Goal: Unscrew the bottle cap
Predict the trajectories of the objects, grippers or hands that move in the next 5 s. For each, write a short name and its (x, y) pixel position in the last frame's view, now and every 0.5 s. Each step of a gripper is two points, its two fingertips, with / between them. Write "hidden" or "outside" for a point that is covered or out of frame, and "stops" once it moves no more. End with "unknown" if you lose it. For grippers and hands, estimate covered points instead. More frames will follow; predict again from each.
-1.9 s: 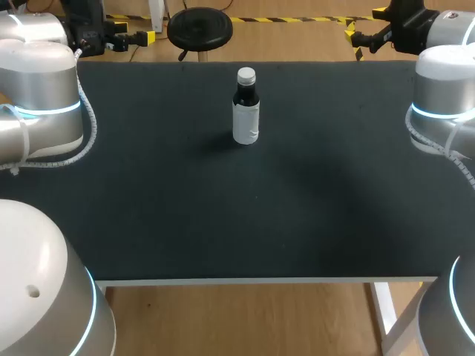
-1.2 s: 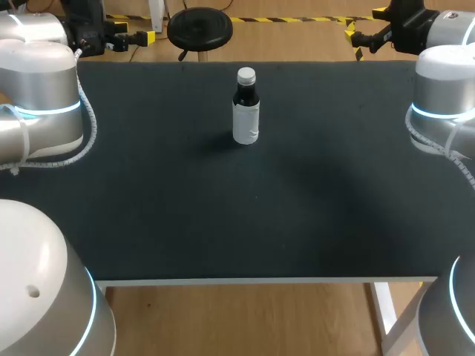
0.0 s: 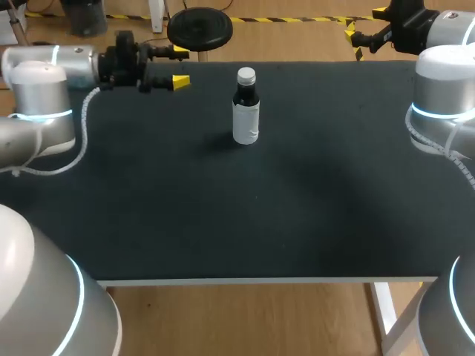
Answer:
dark bottle with white label: (246, 111) (246, 111) (246, 111) (246, 111) (246, 111) (246, 111) (246, 111) (246, 108) (240, 103) (236, 100) (233, 98)
white bottle cap: (246, 76) (246, 76) (246, 76) (246, 76) (246, 76) (246, 76) (246, 76) (248, 73) (239, 69) (233, 65) (231, 62)
robot's left gripper: (188, 53)/(188, 75) (214, 61)/(209, 81) (230, 66)/(222, 86) (246, 70)/(234, 90) (256, 73)/(244, 93) (260, 74)/(247, 94) (262, 75)/(249, 95) (258, 79)/(252, 88) (246, 69)/(241, 80) (244, 68)/(239, 78) (241, 65)/(237, 74)

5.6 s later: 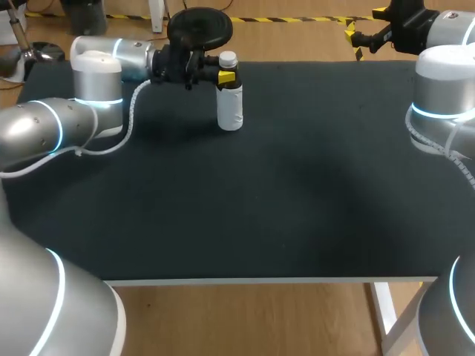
robot's right gripper: (345, 33)/(369, 14) (345, 33)/(369, 14) (345, 33)/(369, 14) (345, 33)/(369, 14) (345, 33)/(369, 14) (345, 33)/(369, 14) (315, 32)/(340, 15) (266, 56)/(290, 40) (236, 70)/(260, 55) (220, 69)/(245, 54) (212, 67)/(237, 53)

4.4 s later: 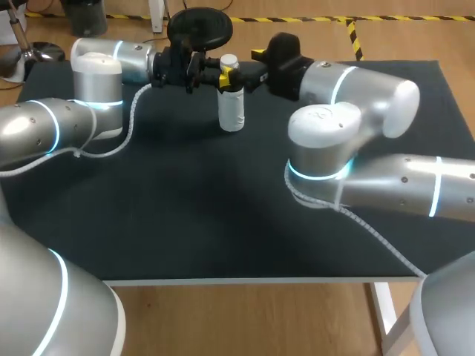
robot's right gripper: (223, 69)/(248, 54) (214, 67)/(239, 53) (212, 65)/(237, 53) (210, 62)/(235, 50) (216, 59)/(230, 53) (216, 58)/(227, 54) (214, 61)/(222, 54) (215, 64)/(218, 56) (219, 65)/(217, 57) (221, 69)/(215, 60) (221, 68)/(214, 60)

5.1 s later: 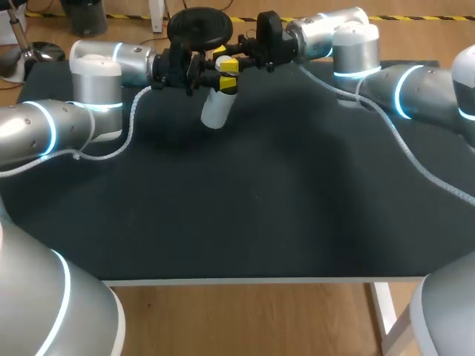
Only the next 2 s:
white bottle cap: (225, 64) (261, 75) (298, 86) (334, 96) (340, 100)
robot's right gripper: (218, 67)/(212, 59) (223, 44)/(217, 36) (286, 57)/(281, 49) (325, 97)/(322, 91) (327, 95)/(319, 84)

